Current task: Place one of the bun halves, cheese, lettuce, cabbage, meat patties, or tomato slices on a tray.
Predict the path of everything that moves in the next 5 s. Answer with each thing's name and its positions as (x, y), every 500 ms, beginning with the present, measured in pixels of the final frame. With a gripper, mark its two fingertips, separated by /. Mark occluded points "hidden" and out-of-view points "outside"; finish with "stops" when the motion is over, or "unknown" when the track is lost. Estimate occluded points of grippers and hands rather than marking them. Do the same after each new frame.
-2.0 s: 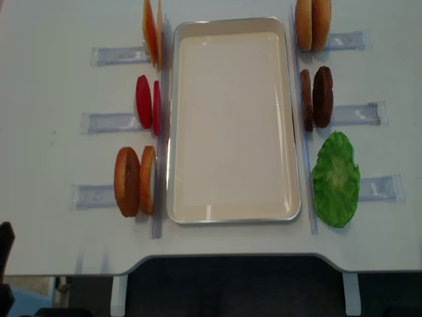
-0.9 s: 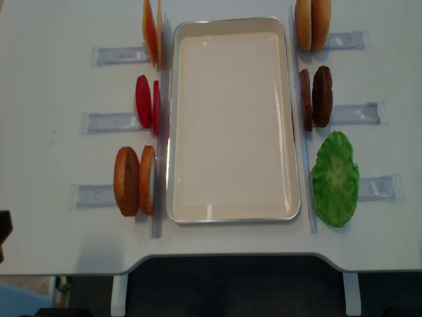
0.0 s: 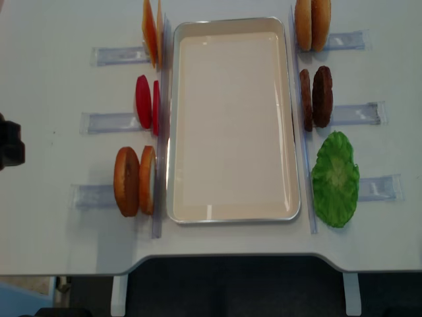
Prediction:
black robot gripper: (0, 161)/(22, 160) (0, 152)/(22, 150) (3, 156)/(38, 148) (27, 158)/(62, 152) (64, 164)/(99, 162) (99, 166)/(133, 167) (108, 173)/(143, 174) (116, 175)/(148, 177) (126, 174)/(157, 176) (132, 177)/(163, 179) (133, 178)/(164, 180)

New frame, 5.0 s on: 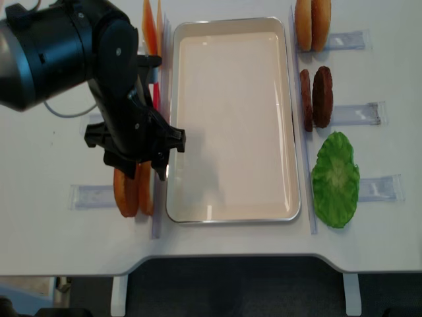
bun half with white cut face: (148, 180) (148, 180) (144, 182) (144, 178) (152, 168) (172, 168) (202, 150) (220, 138) (223, 136) (225, 141) (231, 147)
black robot gripper: (133, 178)/(164, 180) (134, 184)/(164, 186) (133, 188)/(148, 190) (133, 184)/(147, 186) (138, 172)/(152, 174) (158, 174)/(169, 175) (186, 159)/(198, 159) (202, 150)/(213, 150) (204, 150)/(215, 149) (207, 155)/(218, 154) (213, 160)/(224, 159)

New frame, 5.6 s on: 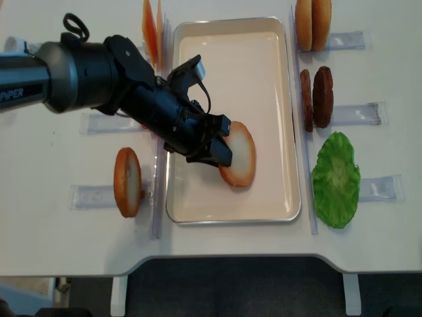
bun half with white cut face: (237, 154) (237, 154) (237, 155) (234, 157) (232, 158) (230, 160) (229, 166) stops
black robot gripper: (220, 166)/(230, 164) (220, 167)/(230, 165) (219, 168)/(230, 166) (214, 172)/(232, 167) (210, 175)/(233, 168) (204, 176)/(230, 168) (196, 172)/(223, 166) (161, 163)/(192, 163) (128, 152)/(163, 156) (98, 134)/(135, 137) (58, 115)/(92, 115)

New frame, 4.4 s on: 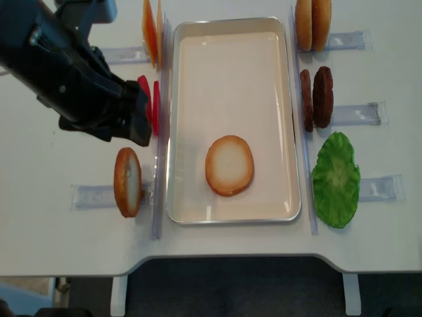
black robot gripper: (109, 141)/(146, 145) (69, 117)/(104, 117) (29, 112)/(59, 111) (0, 122)/(24, 121) (0, 170)/(17, 169) (0, 209)/(17, 209) (0, 220)/(20, 219) (0, 224)/(21, 224) (0, 224)/(19, 224) stops

